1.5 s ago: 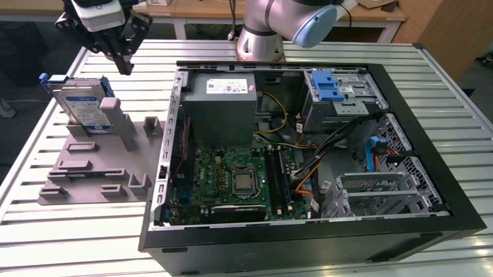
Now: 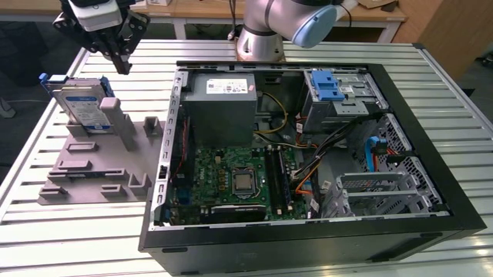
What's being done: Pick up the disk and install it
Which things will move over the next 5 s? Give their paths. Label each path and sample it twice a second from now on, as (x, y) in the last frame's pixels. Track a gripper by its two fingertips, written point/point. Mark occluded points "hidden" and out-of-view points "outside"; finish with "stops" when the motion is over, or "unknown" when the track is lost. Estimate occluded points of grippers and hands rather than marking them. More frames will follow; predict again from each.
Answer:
black robot gripper: (122, 73)/(126, 73) (118, 73)/(122, 73) (114, 73)/(118, 73) (105, 72)/(109, 72) (95, 72)/(99, 72) (86, 71)/(90, 71) (77, 71)/(81, 71) (68, 70)/(72, 70) (58, 69)/(61, 69) (51, 69)/(55, 69) (48, 69)/(52, 69)

